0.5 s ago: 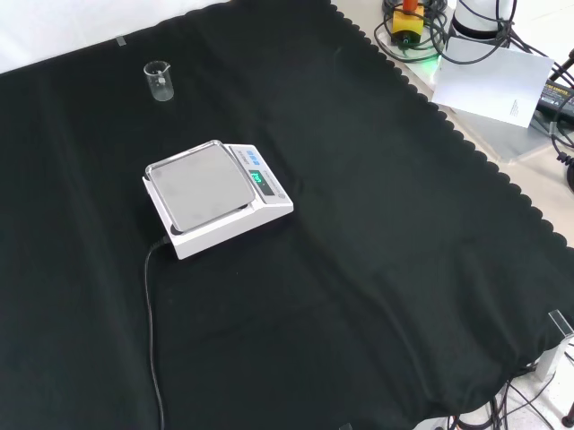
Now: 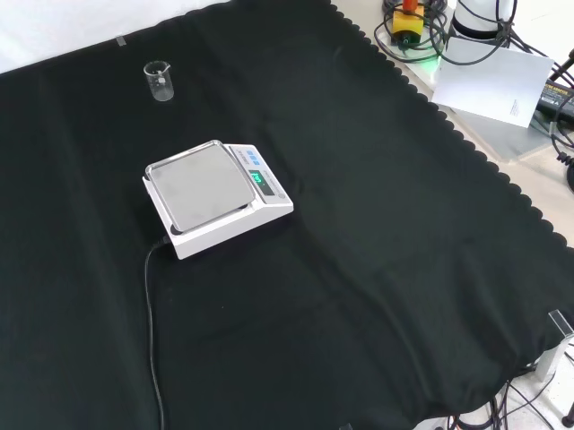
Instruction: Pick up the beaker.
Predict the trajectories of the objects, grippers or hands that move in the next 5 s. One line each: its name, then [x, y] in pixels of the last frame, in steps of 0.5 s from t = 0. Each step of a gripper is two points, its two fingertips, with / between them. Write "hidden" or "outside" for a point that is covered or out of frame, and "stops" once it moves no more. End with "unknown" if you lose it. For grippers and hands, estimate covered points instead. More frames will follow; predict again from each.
robot gripper: outside outside outside outside outside [136, 20]/[174, 23] [128, 26]/[165, 29] [125, 40]/[159, 41] [123, 56]/[157, 56] [120, 64]/[163, 65] [125, 73]/[171, 75]

